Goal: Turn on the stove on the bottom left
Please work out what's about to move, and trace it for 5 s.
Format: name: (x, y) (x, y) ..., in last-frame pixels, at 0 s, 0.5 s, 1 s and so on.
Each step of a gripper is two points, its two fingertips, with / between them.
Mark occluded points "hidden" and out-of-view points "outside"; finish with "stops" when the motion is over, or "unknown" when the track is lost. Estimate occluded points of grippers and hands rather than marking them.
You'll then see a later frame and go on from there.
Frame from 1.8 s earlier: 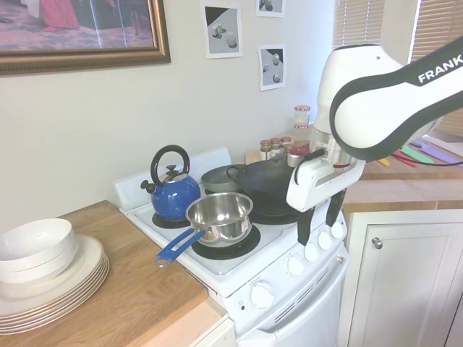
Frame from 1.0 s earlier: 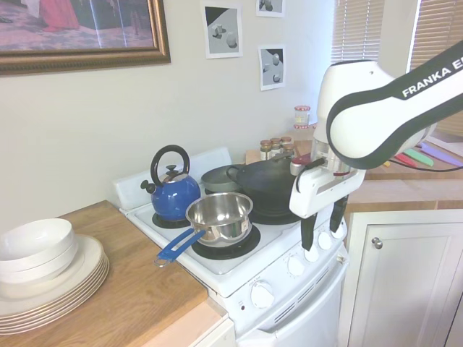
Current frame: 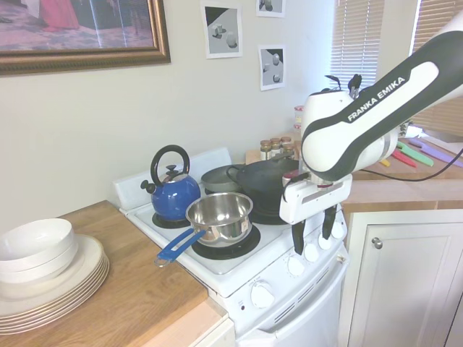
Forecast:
gripper: (324, 238)/(302, 250) (321, 241)/(299, 253) (317, 243)/(303, 251) (312, 244)/(308, 246) (310, 250)/(310, 250) (305, 253)/(305, 253) (302, 255)/(302, 255) (300, 255)/(300, 255) (298, 257)/(298, 257) stops

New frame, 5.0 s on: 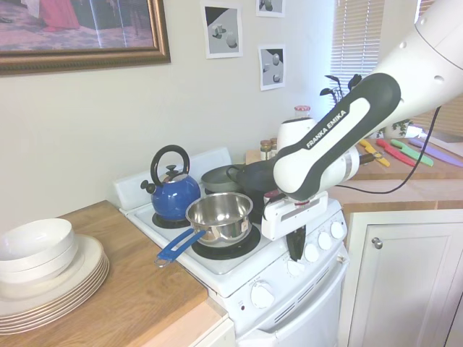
gripper: (296, 258)/(296, 258) (293, 258)/(293, 258) (293, 260)/(293, 260) (293, 262)/(293, 262) (293, 268)/(293, 268) (295, 276)/(295, 276) (295, 280)/(295, 280) (296, 280)/(296, 280) (295, 277)/(295, 277) (296, 272)/(296, 272) (312, 270)/(312, 270)

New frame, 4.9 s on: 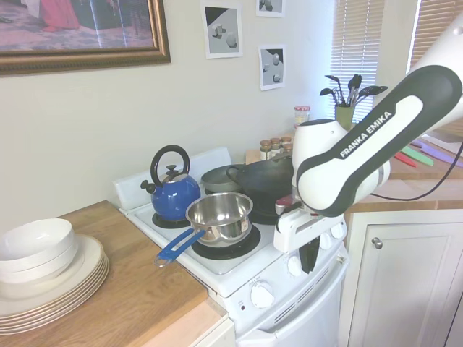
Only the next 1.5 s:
gripper: (308, 269)/(308, 269) (319, 274)/(319, 274) (324, 267)/(317, 271) (328, 262)/(311, 271)

